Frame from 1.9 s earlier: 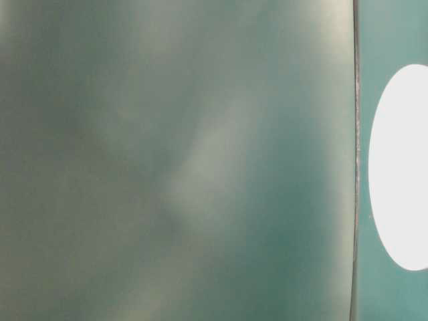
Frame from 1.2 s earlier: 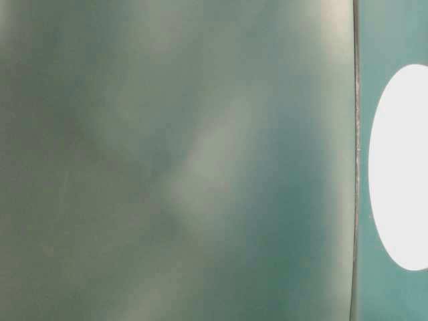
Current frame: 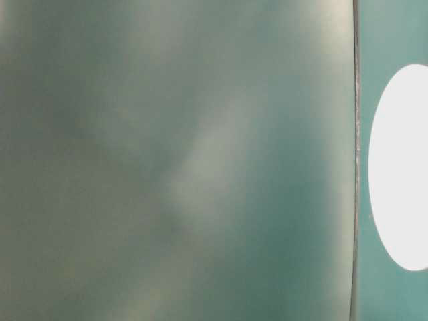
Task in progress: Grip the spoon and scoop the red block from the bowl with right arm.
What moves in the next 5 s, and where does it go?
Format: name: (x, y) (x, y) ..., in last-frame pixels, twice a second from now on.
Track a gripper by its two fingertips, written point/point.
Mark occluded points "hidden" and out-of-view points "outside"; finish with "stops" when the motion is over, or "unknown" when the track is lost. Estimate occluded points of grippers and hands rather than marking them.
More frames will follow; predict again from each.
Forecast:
red plastic spoon: hidden hidden (368, 50) (331, 73) (295, 96) (306, 105) (335, 105) (359, 97) (379, 90) (391, 86) (395, 108)
black robot gripper: outside outside outside outside (252, 59)/(261, 54) (272, 71)/(279, 66) (300, 83)/(303, 78) (322, 80)/(324, 76) (348, 77)/(349, 74) (371, 77)/(372, 74) (377, 100)/(379, 97)

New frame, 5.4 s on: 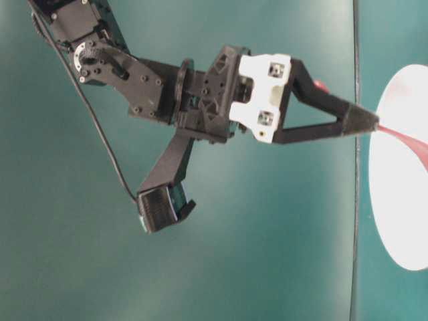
red plastic spoon: (395, 134) (387, 156) (385, 158) (378, 165) (376, 166) (375, 167) (366, 159) (344, 140) (322, 137) (280, 139) (243, 141)
orange-red block: hidden (426, 233) (424, 235) (418, 242) (413, 240) (409, 239) (392, 227) (357, 199) (327, 193) (280, 195) (239, 196)
black robot gripper: (377, 124)/(378, 122) (368, 146)/(369, 144) (365, 147)/(366, 144) (352, 149)/(354, 146) (349, 147)/(351, 144) (345, 145)/(348, 142) (336, 133)/(339, 130) (317, 106)/(322, 102) (296, 100)/(302, 94) (255, 100)/(264, 95) (219, 100)/(229, 95)

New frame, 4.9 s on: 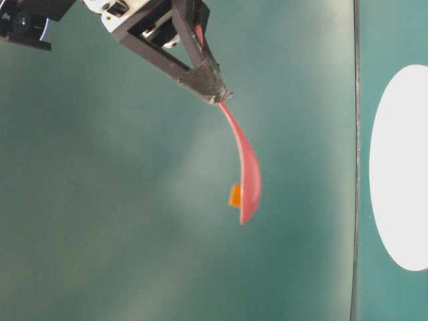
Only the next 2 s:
red plastic spoon: (241, 142) (247, 138) (253, 134) stops
orange-red block: (238, 197) (244, 193) (250, 189) (250, 189) (247, 191)
black robot gripper: (218, 101)/(228, 96) (222, 98)/(232, 92) stops

